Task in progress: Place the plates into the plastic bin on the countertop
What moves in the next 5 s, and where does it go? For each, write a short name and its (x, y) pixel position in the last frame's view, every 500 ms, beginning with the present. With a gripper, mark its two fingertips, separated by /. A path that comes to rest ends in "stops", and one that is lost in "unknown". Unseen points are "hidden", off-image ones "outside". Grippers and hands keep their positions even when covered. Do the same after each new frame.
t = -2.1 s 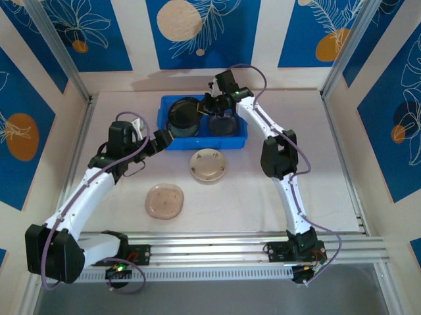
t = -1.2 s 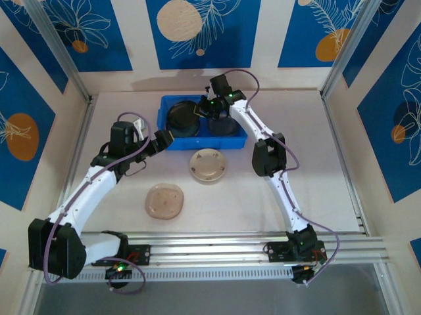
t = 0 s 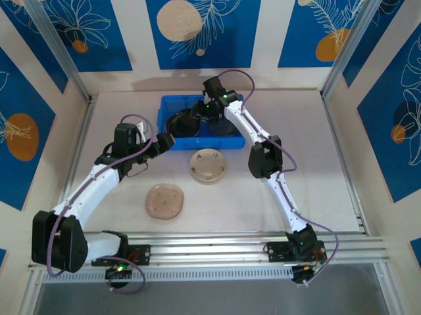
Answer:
translucent pink square plate: (164, 201) (164, 201) (164, 201) (164, 201) (164, 201) (164, 201) (164, 201) (164, 201) (165, 201) (166, 197) (168, 185)
robot's left gripper: (154, 150)/(171, 141) (155, 150)/(172, 141) (156, 151)/(172, 141) (156, 152)/(173, 142) (156, 152)/(173, 142) (152, 158)/(168, 150) (143, 182)/(153, 178) (142, 203)/(152, 199) (145, 201)/(153, 198) (150, 199)/(151, 199) (148, 193)/(149, 193)
robot's right gripper: (194, 117)/(200, 119) (195, 119)/(202, 121) (197, 118)/(205, 121) (201, 121)/(208, 124) (193, 108)/(200, 111) (193, 128)/(200, 129) (201, 169)/(207, 169) (200, 166)/(206, 166) stops

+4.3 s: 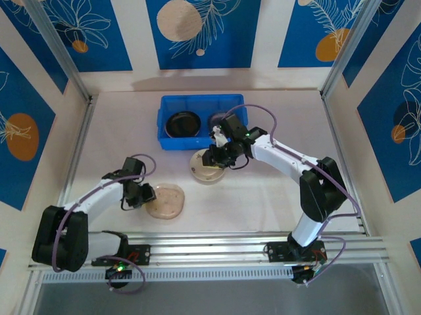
translucent pink square plate: (165, 201) (168, 193) (169, 177) (173, 168) (177, 160) (181, 148) (203, 112) (214, 113) (223, 115) (223, 120) (222, 123)
robot's left gripper: (146, 201)/(152, 199) (151, 197)/(151, 197) (151, 180)/(152, 180) (161, 170)/(162, 170) (164, 165)/(166, 165) (165, 151)/(166, 150) (189, 111)/(190, 111) (203, 113)/(203, 112) (212, 116)/(213, 116) (212, 120)/(212, 120) (208, 121)/(219, 116)
robot's right gripper: (204, 165)/(209, 165) (205, 165)/(209, 165) (196, 165)/(206, 167) (194, 162)/(200, 163) (197, 162)/(197, 162) (211, 140)/(220, 143) (242, 123)/(251, 128) stops

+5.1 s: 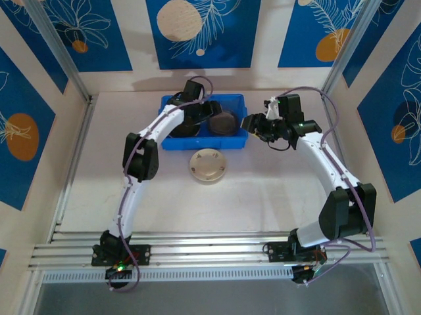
cream patterned round plate: (208, 165) (208, 165) (208, 165) (208, 165) (208, 165) (208, 165) (208, 165) (207, 166) (206, 169) (199, 169) (192, 160)
robot's left gripper: (209, 118)/(220, 113) (204, 114)/(217, 109) (204, 120)/(216, 116) (190, 138)/(205, 136) (180, 173)/(194, 171) (179, 173)/(193, 170) (179, 174)/(193, 172) (178, 174)/(191, 172) (174, 174)/(186, 171) (181, 167)/(182, 166) (177, 163)/(178, 162)
robot's right gripper: (242, 126)/(250, 131) (240, 135)/(249, 139) (233, 146)/(238, 148) (225, 159)/(233, 162) (227, 169)/(234, 172) (223, 172)/(229, 174) (221, 171)/(226, 173) (221, 171)/(222, 172) (225, 174)/(225, 174) (215, 173)/(216, 173) (209, 162)/(210, 162)

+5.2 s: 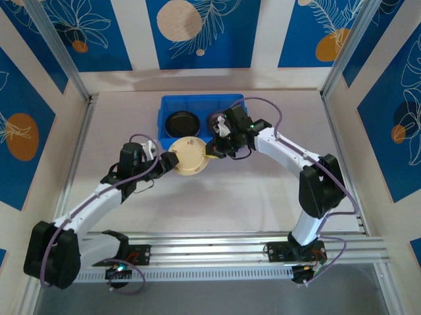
cream patterned round plate: (189, 156) (187, 143) (186, 131) (185, 122) stops
robot's left gripper: (171, 164)/(179, 159) (156, 168)/(172, 161) (152, 169)/(170, 163) (153, 171)/(171, 165) (154, 170)/(172, 164) (155, 169)/(173, 162) (156, 169)/(174, 163) (157, 169)/(174, 163) (151, 161)/(170, 155) (125, 150)/(150, 149) (114, 163)/(137, 160)
robot's right gripper: (206, 155)/(207, 155) (202, 119)/(203, 119) (201, 118)/(201, 119) (199, 124)/(199, 124) (195, 120)/(200, 123) (200, 126)/(205, 127) (195, 121)/(199, 122) (198, 124)/(203, 125) (206, 127)/(212, 128) (234, 133)/(258, 133) (264, 147)/(289, 146)

